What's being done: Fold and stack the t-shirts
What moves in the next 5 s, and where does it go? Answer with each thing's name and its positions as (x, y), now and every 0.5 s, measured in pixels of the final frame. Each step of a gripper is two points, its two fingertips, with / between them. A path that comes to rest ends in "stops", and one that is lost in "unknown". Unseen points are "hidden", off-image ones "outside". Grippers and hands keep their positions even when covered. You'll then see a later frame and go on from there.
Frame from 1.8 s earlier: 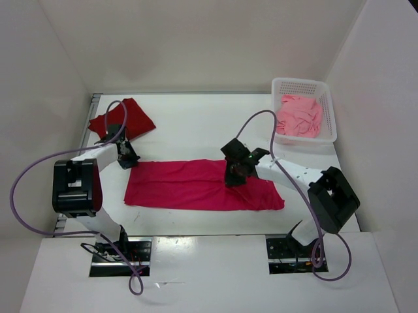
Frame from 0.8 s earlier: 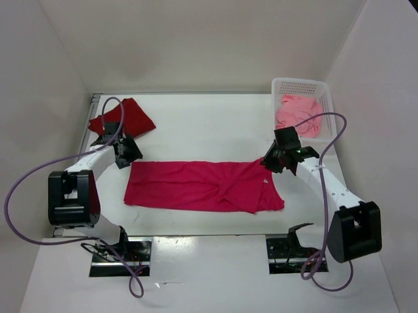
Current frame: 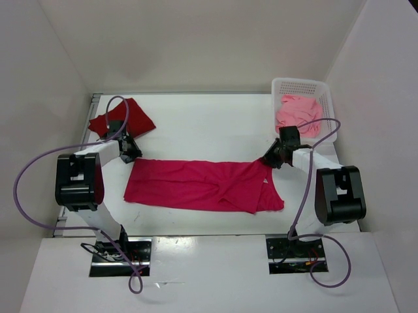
robot's left gripper: (136, 159)/(141, 156) (132, 158)/(132, 158) (127, 157)/(127, 157) (127, 145)/(133, 141) (147, 160)/(152, 157) (143, 157)/(151, 152) (155, 156)/(157, 155) (156, 157)/(157, 156) (156, 156)/(157, 155) (156, 156)/(157, 155) (155, 152)/(157, 151)
robot's right gripper: (261, 160)/(263, 162) (265, 159)/(265, 159) (270, 160)/(271, 161) (262, 163)/(267, 167) (267, 172)/(267, 172) (265, 157)/(270, 162) (225, 187)/(225, 187) (221, 196)/(221, 196) (222, 188)/(222, 188) (231, 190)/(231, 190) (233, 180)/(234, 181)

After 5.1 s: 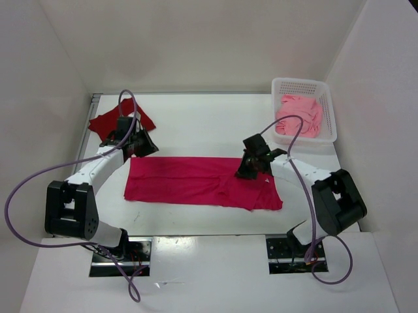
magenta t-shirt: (202, 182) (191, 168) (175, 149) (175, 146) (175, 145) (183, 148) (200, 154) (207, 156) stops
robot's left gripper: (155, 150)/(158, 149) (156, 144)/(158, 143) (155, 146)/(157, 145) (154, 144)/(154, 144) (148, 150)/(148, 150) (147, 155)/(150, 154) (162, 176)/(171, 174) (172, 211)/(183, 208) (176, 213)/(185, 209) (179, 214)/(187, 210) (182, 213)/(184, 213)
robot's right gripper: (236, 176)/(237, 176) (224, 154)/(224, 154) (197, 116)/(200, 118) (182, 156)/(182, 156) (158, 193)/(166, 195) (159, 196)/(159, 196) (222, 197)/(222, 197) (230, 208)/(236, 213) (227, 210)/(232, 214) (226, 206)/(233, 211) (228, 209)/(231, 210)

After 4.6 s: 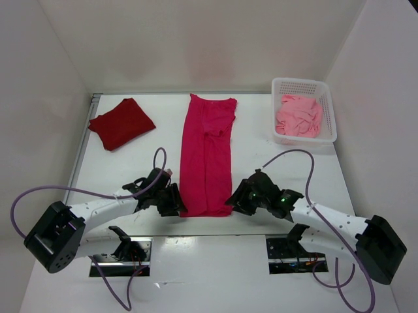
magenta t-shirt: (207, 156) (207, 156) (208, 161) (211, 158) (212, 150) stops
robot's left gripper: (179, 214)/(187, 210) (183, 213)/(183, 213) (181, 218)/(181, 218) (182, 188)/(182, 188) (186, 154)/(186, 154) (182, 149)/(188, 147) (201, 168)/(203, 168) (194, 182)/(195, 181) (187, 185)/(190, 183) (177, 183)/(185, 180) (180, 186)/(188, 182)
robot's right gripper: (226, 203)/(232, 208) (229, 209)/(229, 210) (228, 222)/(228, 222) (238, 183)/(238, 183) (237, 156)/(237, 156) (234, 150)/(235, 150) (217, 149)/(217, 149) (207, 159)/(207, 159) (206, 132)/(206, 132) (228, 161)/(228, 161) (231, 181)/(235, 184)

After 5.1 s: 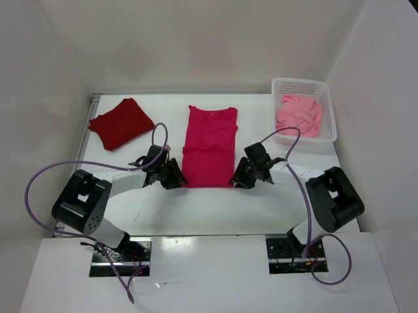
magenta t-shirt: (209, 148) (207, 160) (207, 164) (209, 153) (209, 145) (208, 141) (209, 142) (205, 147) stops
robot's left gripper: (182, 185)/(187, 182) (183, 187)/(183, 187) (178, 193)/(178, 193) (184, 145)/(184, 145) (179, 131)/(179, 131) (171, 125)/(179, 120) (200, 153)/(207, 149) (193, 152)/(202, 147) (189, 133)/(193, 130) (181, 130)/(184, 128) (178, 132)/(181, 129)
robot's right gripper: (230, 182)/(235, 185) (230, 188)/(230, 188) (236, 193)/(236, 193) (237, 137)/(237, 137) (229, 123)/(229, 123) (225, 112)/(226, 112) (212, 119)/(212, 119) (212, 113)/(212, 113) (218, 92)/(218, 92) (213, 129)/(213, 129) (210, 132)/(210, 132)

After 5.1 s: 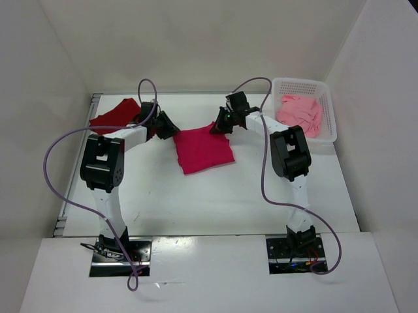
magenta t-shirt: (204, 148) (204, 148) (204, 148) (206, 147) (203, 126) (133, 115) (124, 118) (123, 118) stops
robot's left gripper: (176, 133)/(179, 130) (181, 137)/(184, 134) (171, 149)/(182, 141) (187, 148)/(193, 143) (197, 118)/(197, 118) (114, 104)/(115, 103) (97, 140)/(106, 123) (154, 140)/(156, 139) (178, 164)/(181, 163) stops
robot's right gripper: (211, 132)/(211, 132) (214, 133)/(214, 133) (214, 122)/(221, 126) (237, 108)/(247, 113) (242, 132)/(251, 137) (240, 135)/(249, 141) (244, 137)/(249, 140) (288, 108)/(293, 113) (298, 115)/(305, 123) (293, 113)/(297, 118) (292, 118)/(294, 124)

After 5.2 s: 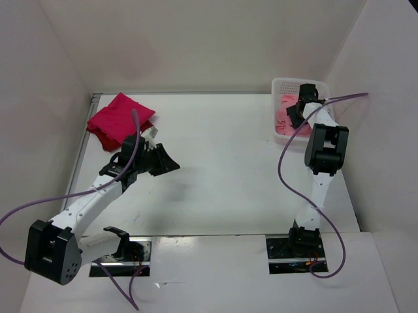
light pink t-shirt: (298, 117) (291, 115) (288, 112) (273, 99) (231, 124) (211, 177) (216, 178) (217, 179) (204, 160) (172, 118) (167, 124)
white plastic basket: (304, 111) (296, 111) stops
robot's left gripper: (176, 167)/(179, 166) (175, 165)/(178, 164) (176, 163)/(180, 162) (175, 151)/(178, 149) (146, 131)/(149, 128) (160, 154)/(166, 151) (170, 171)/(180, 168) (172, 176)/(178, 174) (163, 129)/(163, 129) (105, 70)/(105, 70) (103, 56)/(103, 56)
robot's right gripper: (289, 116)/(292, 125) (280, 124)/(280, 125) (282, 110)/(282, 110) (281, 45)/(281, 45) (250, 77)/(250, 77) (256, 142)/(256, 142) (267, 150)/(267, 150) (269, 154)/(269, 154) (258, 144)/(258, 144) (253, 110)/(253, 110) (245, 120)/(245, 120)

